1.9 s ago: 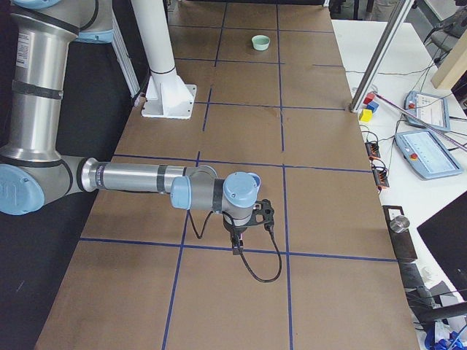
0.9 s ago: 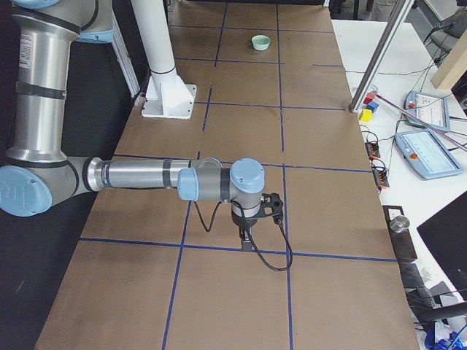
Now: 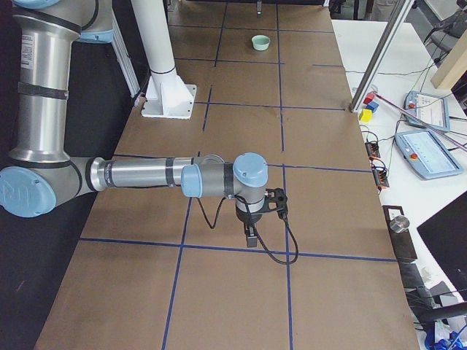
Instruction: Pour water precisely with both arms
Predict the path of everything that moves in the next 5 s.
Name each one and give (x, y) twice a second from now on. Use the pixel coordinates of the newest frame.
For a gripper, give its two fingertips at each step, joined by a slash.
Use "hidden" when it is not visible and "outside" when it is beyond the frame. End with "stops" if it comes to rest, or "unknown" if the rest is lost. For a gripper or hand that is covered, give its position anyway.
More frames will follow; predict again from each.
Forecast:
light green bowl: (260, 42) (260, 42) (261, 43) (261, 44) (262, 45) (267, 48) (269, 63) (266, 81) (263, 96) (261, 100) (261, 101)
robot's left gripper: (258, 12)/(258, 18) (257, 30)/(259, 35) (259, 35)/(262, 42) (260, 38)/(261, 43) (259, 42)/(259, 42) (266, 44)/(266, 44) (268, 60)/(268, 60) (262, 79)/(263, 79) (260, 93)/(260, 94) (258, 97)/(258, 97) (258, 96)/(258, 97)

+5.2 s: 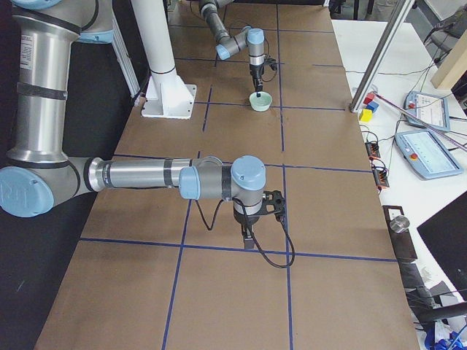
robot's left gripper: (257, 95)/(259, 97) (259, 84)/(263, 91) (264, 59)/(265, 66) (273, 28)/(271, 35) (271, 2)/(268, 8) outside/(258, 2) stops
robot's right gripper: (245, 219)/(248, 244) (245, 219)/(248, 244) (246, 215)/(249, 240) (249, 206)/(253, 230) (252, 187)/(256, 210) (249, 161)/(252, 181) (242, 147)/(243, 164) (235, 156)/(234, 173) (235, 170)/(234, 187) (235, 179)/(233, 195) (241, 182)/(239, 198)

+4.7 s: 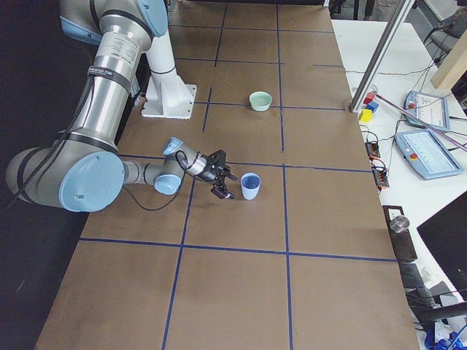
light blue cup: (250, 186) (250, 186) (250, 186) (250, 186) (251, 186) (251, 186) (251, 186) (252, 185) (253, 185) (253, 184) (257, 175)
robot's right gripper: (236, 181)/(235, 197) (242, 182)/(240, 198) (244, 181)/(243, 196) (245, 181)/(243, 197) (245, 183)/(244, 198) (249, 182)/(247, 197) (252, 180)/(250, 195) (254, 180)/(252, 195) (255, 183)/(253, 197) (257, 182)/(255, 195) (260, 173)/(259, 184)

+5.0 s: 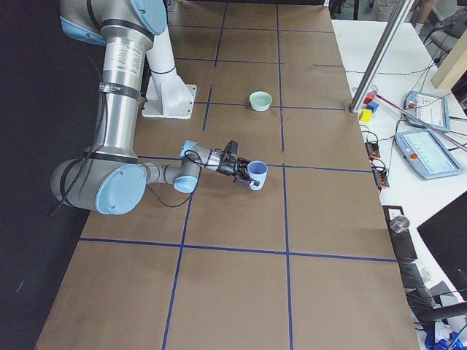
light blue cup: (257, 175) (261, 154) (265, 133) (268, 115) (266, 106) (264, 99) stops
robot's right gripper: (260, 173)/(259, 184) (264, 153)/(266, 162) (268, 133)/(272, 138) (269, 113)/(272, 115) (266, 103)/(269, 102) (265, 103)/(268, 99) (264, 103)/(267, 96) stops

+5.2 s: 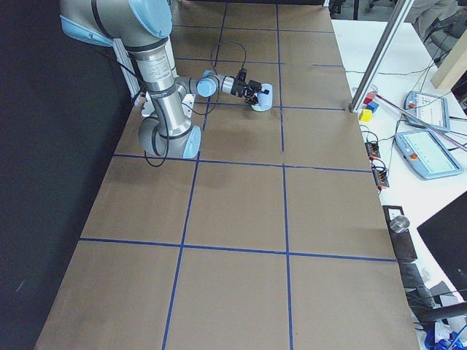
light blue cup: (265, 96) (265, 94) (264, 93) (263, 104) (260, 124) (259, 145) (257, 167) (256, 186) stops
robot's right gripper: (266, 103)/(269, 94) (266, 99)/(268, 93) (265, 94)/(268, 94) (266, 96)/(267, 102) (263, 122)/(263, 132) (259, 155)/(259, 167) (259, 176)/(260, 189) (258, 183)/(259, 196) (258, 181)/(259, 195) (259, 177)/(260, 193) (263, 174)/(263, 190)

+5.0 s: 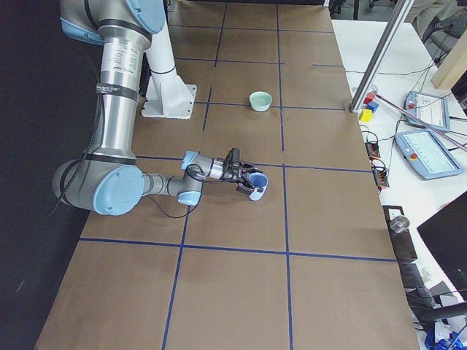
robot's left gripper: outside outside outside outside outside outside outside/(267, 4) (269, 26)/(270, 33) (257, 59)/(259, 68) (255, 75)/(258, 84) (256, 84)/(260, 92)
robot's right gripper: (263, 174)/(263, 190) (265, 170)/(266, 186) (272, 165)/(274, 181) (281, 175)/(286, 192) (273, 198)/(279, 217) (253, 221)/(260, 243) (246, 222)/(250, 247) (250, 218)/(254, 242) stops

